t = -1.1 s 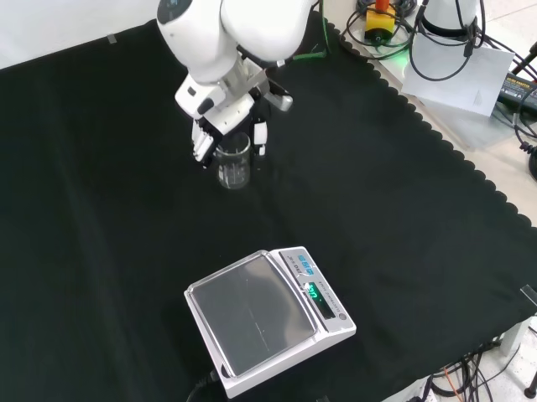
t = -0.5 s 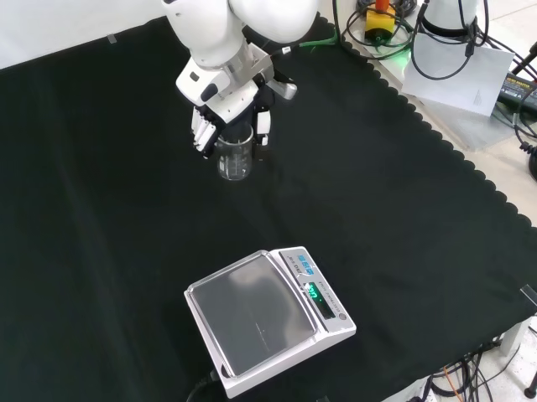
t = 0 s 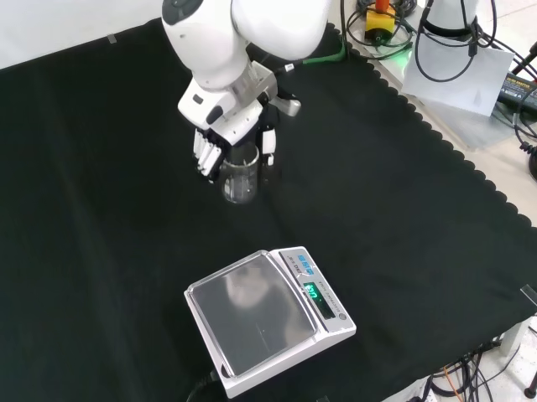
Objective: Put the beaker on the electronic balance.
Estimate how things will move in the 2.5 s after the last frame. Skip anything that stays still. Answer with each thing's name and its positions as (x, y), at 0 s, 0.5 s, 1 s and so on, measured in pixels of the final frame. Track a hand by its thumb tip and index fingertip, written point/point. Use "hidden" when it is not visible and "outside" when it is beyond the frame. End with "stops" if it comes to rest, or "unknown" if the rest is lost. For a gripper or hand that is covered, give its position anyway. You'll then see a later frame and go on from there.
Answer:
clear glass beaker: (240, 173) (246, 204) (257, 239) (266, 265) (262, 271) (259, 276)
white five-fingered robot hand: (264, 172)/(216, 179) (270, 200)/(222, 216) (280, 233)/(234, 255) (288, 258)/(243, 282) (286, 264)/(240, 289) (283, 270)/(237, 295)

